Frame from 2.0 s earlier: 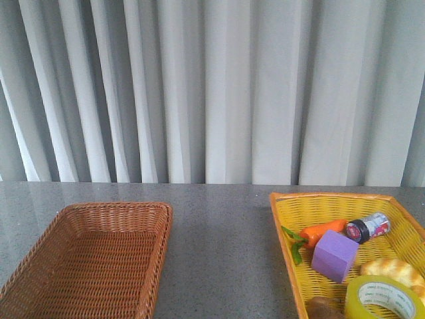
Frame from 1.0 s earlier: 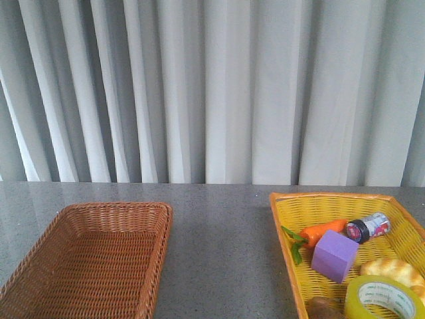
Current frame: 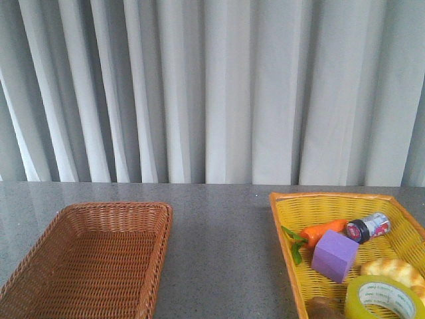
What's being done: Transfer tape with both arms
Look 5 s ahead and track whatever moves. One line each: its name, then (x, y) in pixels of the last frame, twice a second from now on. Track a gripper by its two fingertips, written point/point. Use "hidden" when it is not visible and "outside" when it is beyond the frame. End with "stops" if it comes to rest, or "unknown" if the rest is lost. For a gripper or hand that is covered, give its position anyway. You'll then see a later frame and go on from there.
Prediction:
yellow tape roll: (384, 304) (384, 304) (384, 304) (384, 304) (384, 304) (384, 304) (384, 304) (385, 304) (387, 302) (392, 289) (348, 287)
robot's left gripper: outside outside outside outside outside outside (4, 310)/outside stops
robot's right gripper: outside outside outside outside outside outside outside (406, 308)/outside (417, 317)/outside outside (372, 227)/(383, 227)

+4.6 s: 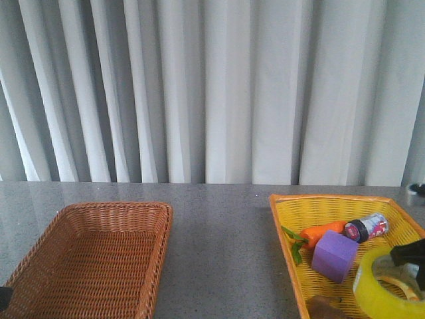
yellow tape roll: (393, 286) (335, 288) (276, 289) (218, 291) stops
robot's left gripper: (4, 310)/outside (4, 310)/outside (4, 310)/outside (4, 310)/outside (4, 310)/outside (4, 310)/outside (4, 310)/outside (26, 263)/(62, 290) (141, 232)/(168, 260) (203, 242)/(225, 266) (209, 267)/(226, 285)
robot's right gripper: outside (327, 228)/(338, 226) (238, 266)/(248, 260) (232, 278)/(242, 272) (242, 234)/(265, 222) (324, 299)/(352, 287) outside outside stops

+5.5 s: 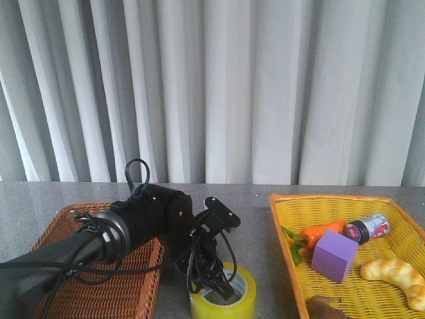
yellow tape roll: (223, 293) (212, 270) (182, 233) (131, 240) (104, 271) (100, 276) stops
robot's left gripper: (211, 279)/(218, 287) (208, 262)/(215, 269) (169, 204)/(177, 212) (72, 200)/(81, 205) (81, 259)/(89, 262) (80, 255)/(100, 263) (63, 186)/(90, 192) outside/(31, 254) outside outside outside

